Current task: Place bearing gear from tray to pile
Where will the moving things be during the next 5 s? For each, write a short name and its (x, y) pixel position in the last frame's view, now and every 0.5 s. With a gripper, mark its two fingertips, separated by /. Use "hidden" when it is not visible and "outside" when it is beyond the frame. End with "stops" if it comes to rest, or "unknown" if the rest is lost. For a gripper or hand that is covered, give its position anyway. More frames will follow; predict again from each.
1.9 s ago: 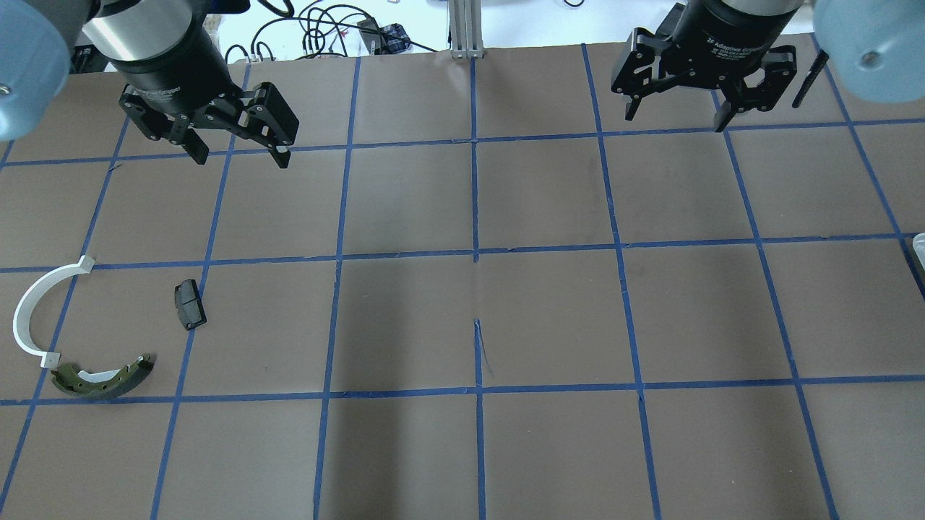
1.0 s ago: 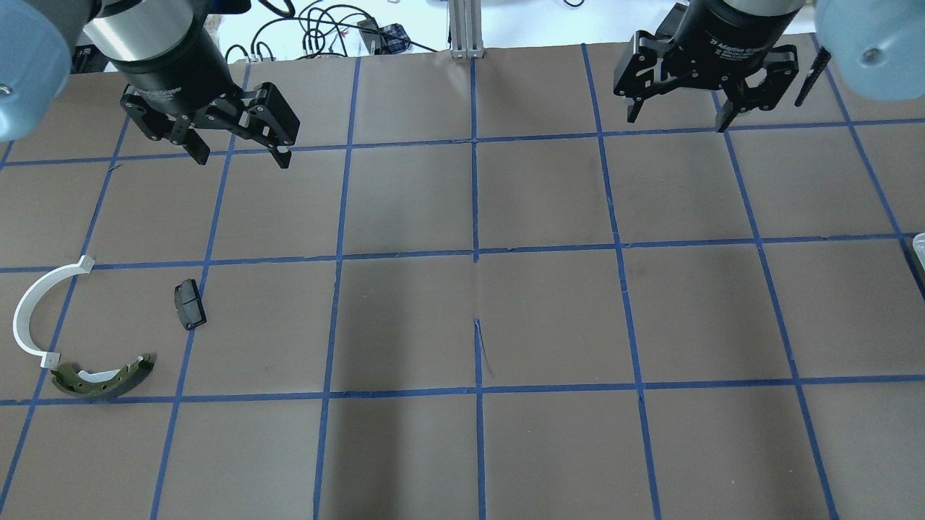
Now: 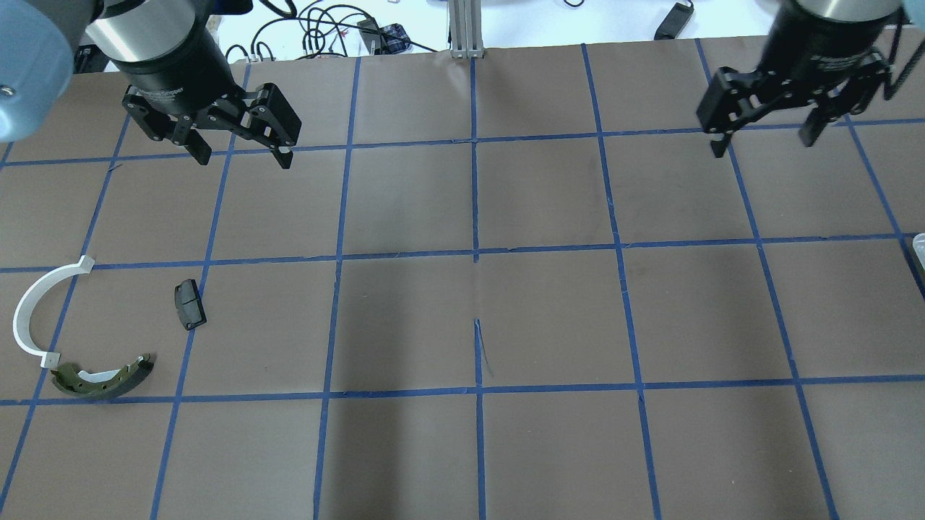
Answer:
robot's right gripper: (754, 151)/(838, 140) outside outside outside outside outside outside outside outside outside (776, 204)/(792, 203)

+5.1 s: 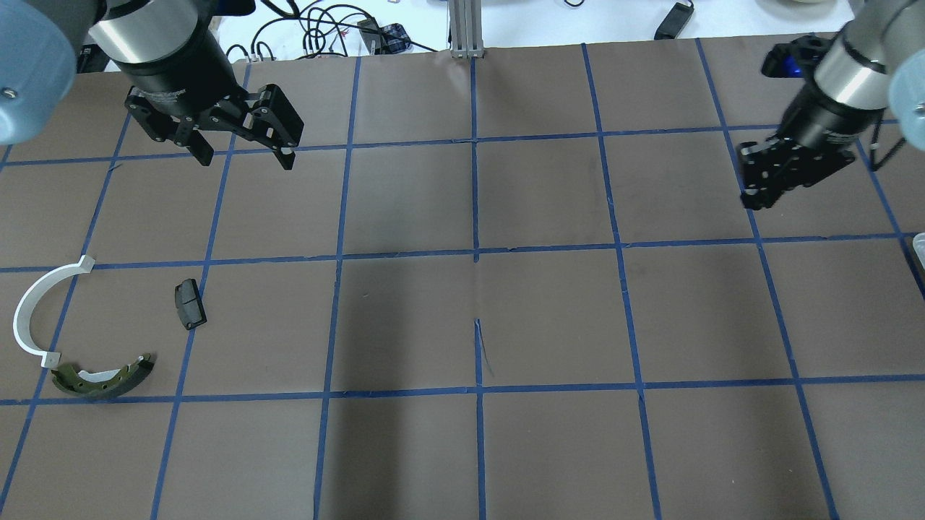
small black bearing gear: (752, 202) (564, 214) (513, 237) (477, 261) (477, 261) (477, 261) (477, 261) (477, 261) (477, 261) (477, 261) (454, 253)
robot's left gripper: (214, 161)/(288, 164) (214, 162)/(288, 165) (213, 161)/(288, 164) (214, 163)/(288, 166) (258, 170)/(327, 164) (388, 186)/(447, 182) (445, 224)/(499, 222) (457, 251)/(506, 249) (466, 256)/(497, 255) (473, 258)/(486, 257) (444, 241)/(457, 240)
robot's right gripper: (752, 203)/(769, 203) (557, 211)/(572, 213) (481, 246)/(494, 248) (473, 230)/(503, 234) (567, 157)/(628, 159) (779, 156)/(848, 145) outside outside outside outside outside

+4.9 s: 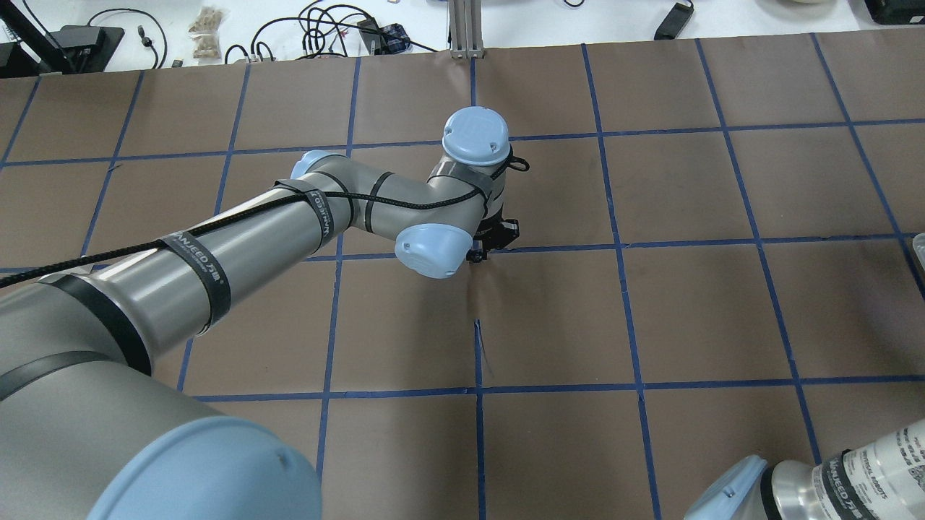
small black bearing gear: (474, 257) (354, 231) (244, 242) (177, 262) (142, 275) (144, 279) stops
small black bearing gear: hidden hidden hidden hidden hidden hidden (890, 272) (760, 275) (632, 253) (565, 252) (498, 250)
robot's left gripper: (453, 245)/(466, 244) (354, 227)/(367, 227) (221, 244)/(234, 245) (149, 259)/(161, 261) (124, 271)/(141, 272) (107, 253)/(154, 259) (147, 224)/(189, 232) (151, 192)/(195, 200) (202, 188)/(249, 193) (254, 201)/(302, 201) (286, 207)/(334, 205)
robot's right gripper: outside outside outside outside outside outside (895, 273)/(899, 264) (757, 276)/(767, 270) (603, 247)/(616, 244) (490, 229)/(503, 229) (471, 233)/(494, 233)

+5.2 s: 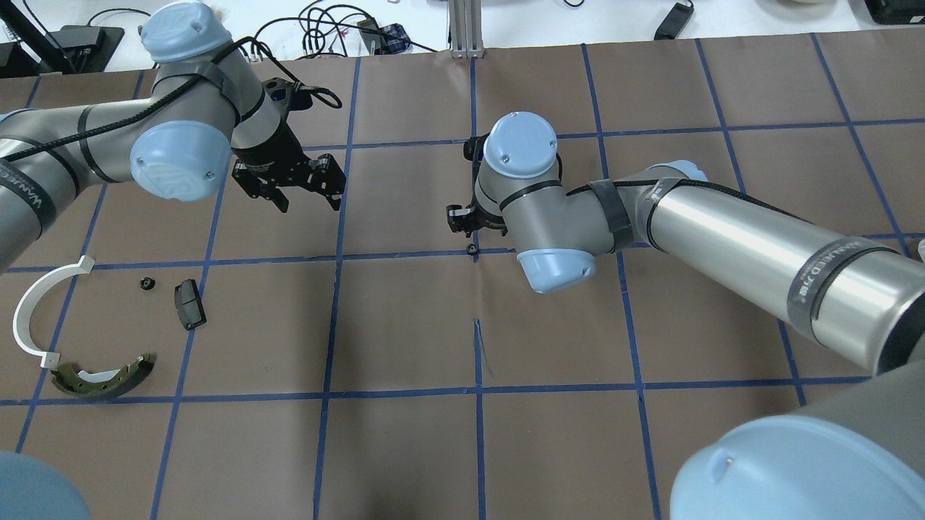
small black bearing gear: (473, 250) (473, 250) (473, 250) (473, 250) (473, 250) (473, 250) (465, 245) (387, 231) (248, 226) (149, 265) (120, 287)
robot's left gripper: (298, 210)/(344, 207) (368, 224)/(416, 217) (442, 248)/(487, 241) (454, 253)/(498, 248) (455, 249)/(497, 245) (463, 251)/(489, 249) (465, 248)/(478, 247) (390, 223)/(403, 222) (244, 225)/(257, 227) (132, 269)/(145, 272) (110, 287)/(122, 290)
robot's right gripper: (481, 217)/(522, 217) (574, 148)/(639, 150) (639, 116)/(721, 117) (646, 177)/(728, 178) (657, 177)/(741, 176) (652, 152)/(735, 153) stops

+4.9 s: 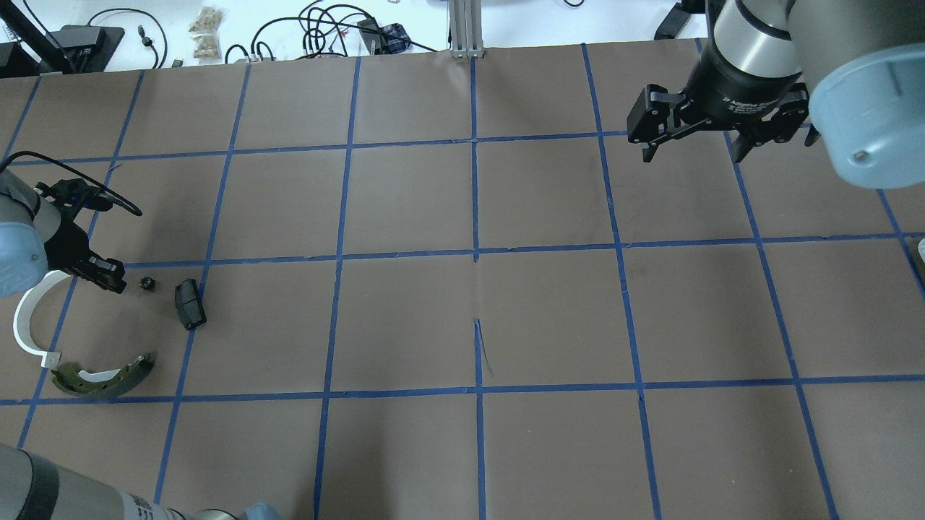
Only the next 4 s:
robot's left gripper: (109, 286)/(121, 288) (117, 288)/(128, 291) (117, 281)/(128, 284) (115, 265)/(140, 271) (129, 203)/(178, 213) (197, 148)/(259, 156) (199, 159)/(271, 164) (200, 175)/(274, 170) (188, 175)/(265, 168)

